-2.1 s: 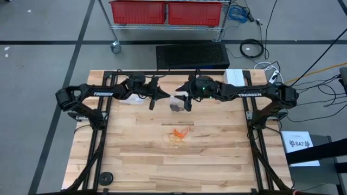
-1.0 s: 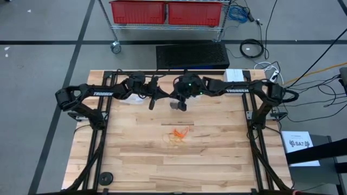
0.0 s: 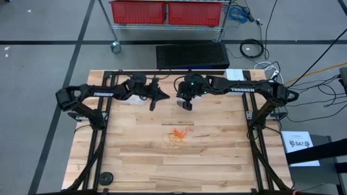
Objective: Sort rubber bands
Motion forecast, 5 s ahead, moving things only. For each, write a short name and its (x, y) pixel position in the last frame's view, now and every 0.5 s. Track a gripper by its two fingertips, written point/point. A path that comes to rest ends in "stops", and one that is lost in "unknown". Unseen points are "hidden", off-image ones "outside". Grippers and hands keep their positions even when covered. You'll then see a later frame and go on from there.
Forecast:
robot's right gripper: (177, 96)/(177, 96) (176, 98)/(176, 98) (175, 98)/(175, 97) (176, 98)/(176, 97) (177, 97)/(178, 97) (185, 97)/(185, 96) (190, 98)/(190, 97) (197, 97)/(197, 97) (200, 96)/(200, 95) (207, 92)/(208, 90) (197, 99)/(199, 96)

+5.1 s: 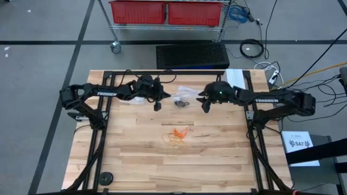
clear zip bag with black rubber bands: (182, 101) (184, 99) (190, 107) (199, 121) (217, 131) (215, 134) stops
clear zip bag: (189, 93) (189, 93) (189, 93) (189, 93) (189, 93) (189, 93) (189, 93) (188, 93) (183, 90) (181, 89) (179, 88)
robot's left gripper: (170, 96)/(170, 96) (171, 94)/(171, 94) (170, 85)/(171, 88) (168, 83)/(169, 86) (168, 84)/(168, 87) (167, 84)/(168, 87) (164, 83)/(165, 86) (163, 83)/(163, 85) (163, 81)/(163, 83) (160, 79)/(160, 80) (165, 82)/(165, 85)
robot's right gripper: (196, 98)/(198, 94) (191, 97)/(192, 95) (200, 102)/(200, 102) (208, 117)/(208, 117) (227, 123)/(227, 123) (220, 118)/(224, 116) (203, 96)/(207, 95) (197, 94)/(201, 93) (193, 89)/(193, 89) (192, 84)/(192, 84) (192, 84)/(192, 84)

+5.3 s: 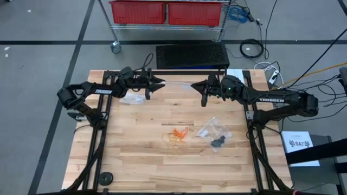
clear zip bag: (177, 87) (178, 89) (178, 92) (179, 95) (179, 97) (179, 97) (179, 97) (179, 95) stops
robot's left gripper: (165, 81)/(165, 85) (165, 83)/(165, 83) (165, 89)/(165, 89) (167, 94)/(167, 94) (168, 94)/(168, 94) (168, 94)/(168, 94) (167, 93)/(167, 93) stops
robot's right gripper: (191, 85)/(191, 85) (192, 86)/(192, 86) (190, 86)/(191, 83) (173, 93)/(173, 89) (168, 94)/(168, 91) (167, 93)/(168, 91) (168, 93)/(168, 92) (176, 93)/(176, 93) (189, 97)/(189, 97) (193, 98)/(194, 96) (179, 92)/(179, 91)

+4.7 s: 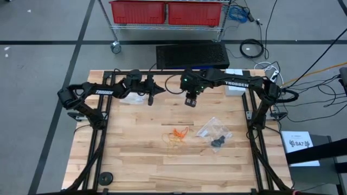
robot's right gripper: (187, 96)/(188, 92) (177, 93)/(177, 93) (175, 94)/(175, 94) (172, 91)/(172, 91) (174, 92)/(174, 92) (175, 94)/(175, 94) (175, 93)/(175, 93) (174, 93)/(174, 93) (173, 94)/(173, 94) (173, 96)/(173, 96) (165, 97)/(165, 97)

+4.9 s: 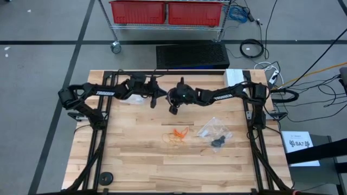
robot's right gripper: (166, 98)/(166, 98) (172, 91)/(172, 91) (172, 93)/(172, 91) (174, 94)/(176, 90) (184, 108)/(184, 102) (188, 129)/(188, 124) (186, 130)/(186, 130) (184, 105)/(184, 105) (184, 86)/(184, 86) (184, 82)/(184, 82) (185, 80)/(185, 80)

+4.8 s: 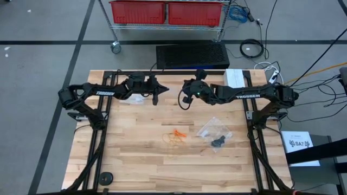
robot's left gripper: (169, 89)/(169, 89) (169, 90)/(169, 90) (170, 89)/(170, 89) (169, 89)/(169, 89) (169, 89)/(169, 89) (170, 89)/(170, 89) (170, 89)/(170, 89) (167, 82)/(167, 82) stops
robot's right gripper: (185, 80)/(185, 80) (186, 78)/(186, 78) (185, 82)/(185, 82) (183, 87)/(183, 87) (180, 93)/(180, 93) (179, 96)/(180, 95) (182, 95)/(184, 91) (186, 122)/(186, 118) (183, 138)/(184, 133) (184, 134)/(185, 132) (187, 125)/(187, 125)

